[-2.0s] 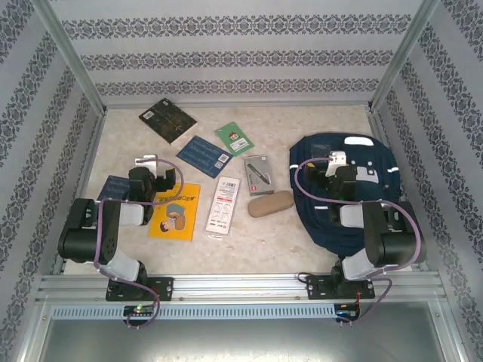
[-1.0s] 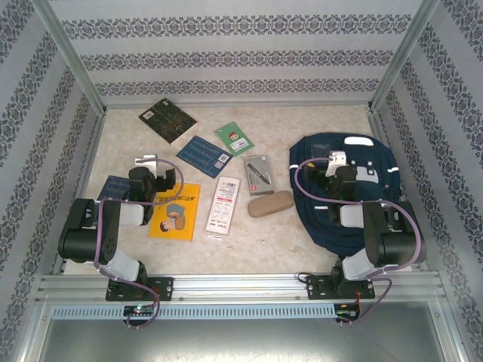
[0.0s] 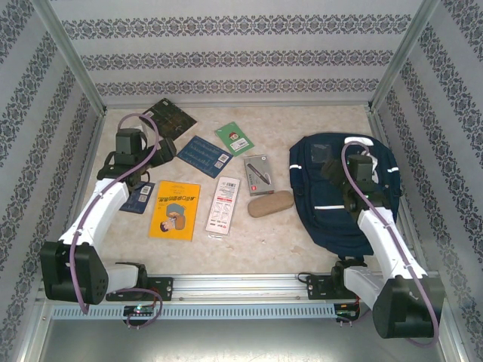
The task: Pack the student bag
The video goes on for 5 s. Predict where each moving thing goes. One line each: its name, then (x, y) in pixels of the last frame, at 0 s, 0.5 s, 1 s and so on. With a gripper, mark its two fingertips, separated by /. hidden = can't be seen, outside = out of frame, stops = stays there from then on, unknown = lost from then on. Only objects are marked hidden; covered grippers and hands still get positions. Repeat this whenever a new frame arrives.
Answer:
navy backpack: (345, 193) (339, 192) (304, 186) (304, 186) (306, 183) (315, 174) (315, 170) (307, 168) (300, 167) stops
blue book: (205, 157) (205, 157) (197, 154) (195, 153) (195, 153) (195, 153) (193, 153) (188, 153) (184, 153) stops
small green notebook: (235, 139) (235, 139) (232, 137) (232, 137) (232, 137) (232, 137) (229, 134) (224, 129) (219, 125) stops
gray pen box: (259, 175) (258, 174) (235, 164) (235, 163) (235, 163) (235, 163) (232, 161) (228, 158) (224, 155) stops
white stationery packet: (223, 207) (223, 207) (214, 199) (214, 198) (214, 198) (214, 198) (213, 198) (211, 198) stops
brown glasses case: (271, 204) (266, 204) (233, 199) (232, 199) (232, 199) (232, 199) (231, 198) (228, 197) (225, 195) stops
robot's left gripper: (145, 156)/(170, 147) (155, 166)/(179, 157) (165, 167)/(190, 160) (182, 169)/(207, 165) (189, 167)/(214, 163) (218, 171)/(240, 168) (261, 186)/(276, 184) (252, 177)/(253, 177) (225, 166)/(237, 163) (253, 178)/(263, 183) (282, 184)/(289, 192)
robot's right gripper: (332, 167)/(354, 182) (291, 191)/(314, 202) (235, 162)/(257, 168) (260, 166)/(285, 167) (268, 176)/(290, 177) (284, 157)/(308, 161) (312, 171)/(335, 179) (310, 180)/(326, 185) (295, 192)/(312, 194) (317, 185)/(333, 192) (320, 192)/(335, 201)

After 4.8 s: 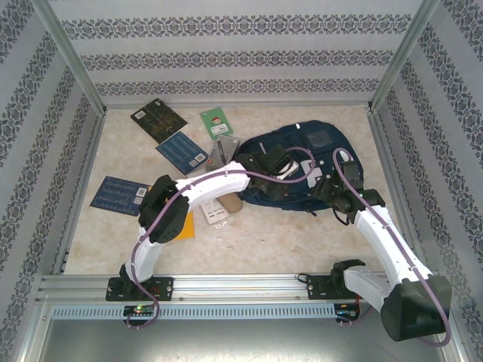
navy backpack: (297, 166) (297, 166) (297, 160) (296, 155) (293, 155) (292, 156) (292, 156) (290, 154) (288, 153) (292, 154) (297, 162)
blue book: (182, 153) (182, 153) (181, 153) (180, 154) (178, 154) (177, 155) (177, 155) (176, 155) (173, 156) stops
gray pen box: (223, 154) (223, 154) (221, 153) (220, 152) (218, 152) (217, 152) (217, 152) (216, 152) stops
robot's left gripper: (274, 184)/(281, 192) (290, 184)/(297, 193) (294, 186)/(294, 187) (292, 166)/(293, 166) (288, 157)/(288, 158) (287, 157)/(287, 157) (291, 154)/(291, 154) (279, 148)/(291, 152) (214, 141)/(232, 139) (225, 170)/(232, 168) (242, 162)/(242, 162)
robot's right gripper: (320, 190)/(335, 198) (321, 196)/(336, 206) (318, 196)/(332, 206) (306, 199)/(317, 202) (300, 193)/(310, 194) (300, 190)/(300, 190) (278, 194)/(278, 194) (264, 194)/(265, 194) (272, 193)/(272, 192) (274, 194)/(275, 194) (261, 198)/(262, 197)

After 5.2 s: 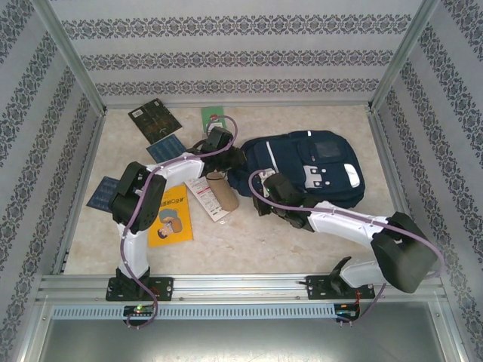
robot's left gripper: (237, 162)/(243, 159) (224, 164)/(237, 163) (245, 196)/(254, 199) (255, 199)/(263, 201) (259, 198)/(260, 198) (255, 194)/(256, 194) (251, 189)/(256, 190) (236, 180)/(253, 182) (217, 181)/(234, 182) (218, 189)/(234, 190) (244, 190)/(256, 193)
robot's right gripper: (256, 197)/(259, 196) (263, 183)/(275, 183) (283, 187)/(294, 188) (286, 188)/(297, 190) (288, 190)/(298, 192) (279, 201)/(290, 204) (278, 200)/(290, 204) (272, 182)/(282, 179) (259, 172)/(269, 168) (269, 167)/(269, 167) (275, 156)/(275, 156)

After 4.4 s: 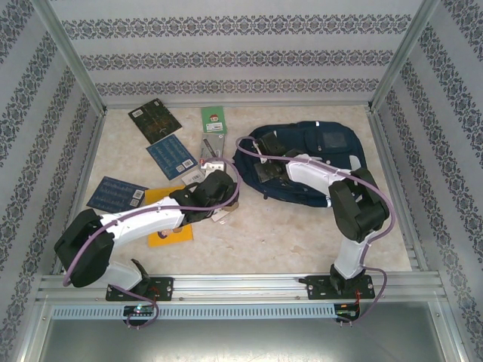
navy backpack: (302, 163) (301, 162) (300, 162) (300, 161) (299, 161) (300, 165) (301, 164) (303, 164) (307, 146) stops
robot's left gripper: (217, 187)/(233, 187) (238, 189)/(252, 191) (255, 193)/(266, 197) (263, 193)/(270, 196) (259, 189)/(260, 189) (239, 176)/(239, 176) (241, 176)/(241, 177) (243, 185)/(244, 185) (273, 205)/(274, 206) (260, 195)/(262, 196) (255, 187)/(263, 189)
robot's right gripper: (266, 169)/(266, 169) (273, 156)/(273, 156) (276, 152)/(276, 152) (276, 151)/(276, 151) (279, 151)/(279, 151) (277, 154)/(277, 154) (274, 182)/(281, 182) (297, 200)/(297, 200) (319, 173)/(322, 174) (299, 182)/(310, 191) (294, 174)/(298, 189)

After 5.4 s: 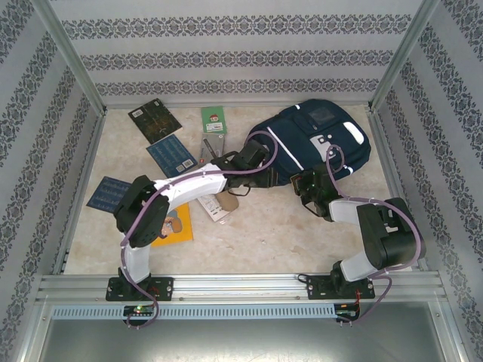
robot's left gripper: (261, 179)/(273, 179) (266, 180)/(276, 178) (266, 179)/(276, 175) (266, 175)/(274, 172) (266, 177)/(270, 175) (262, 179)/(267, 177) (260, 178)/(261, 177) (243, 176)/(244, 176) (245, 176)/(251, 176) (258, 183)/(265, 181) (262, 180)/(269, 177)

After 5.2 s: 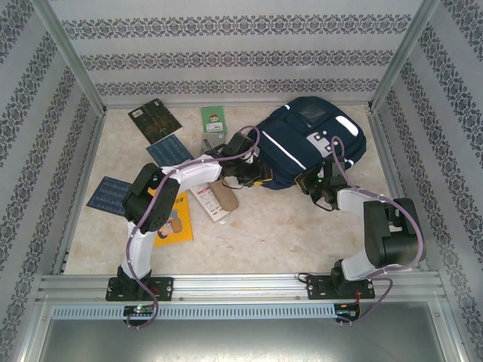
navy backpack: (308, 143) (307, 143) (307, 143) (310, 143) (313, 143) (317, 144) (316, 146) (318, 144) (319, 143) (320, 142) (316, 141)
robot's left gripper: (264, 182)/(271, 179) (266, 186)/(271, 184) (267, 183)/(271, 182) (267, 183)/(267, 183) (262, 174)/(262, 174) (258, 177)/(258, 177) (212, 173)/(213, 174) (242, 165)/(254, 167) (252, 165)/(268, 165) (259, 163)/(271, 163) (263, 166)/(264, 166)
robot's right gripper: (297, 181)/(297, 181) (296, 181)/(296, 181) (296, 181)/(296, 181) (298, 181)/(298, 181) (304, 179)/(304, 179) (308, 181)/(308, 181) (321, 184)/(321, 184) (322, 171)/(329, 177) (307, 178)/(313, 186) (302, 176)/(308, 185) (304, 170)/(307, 176)

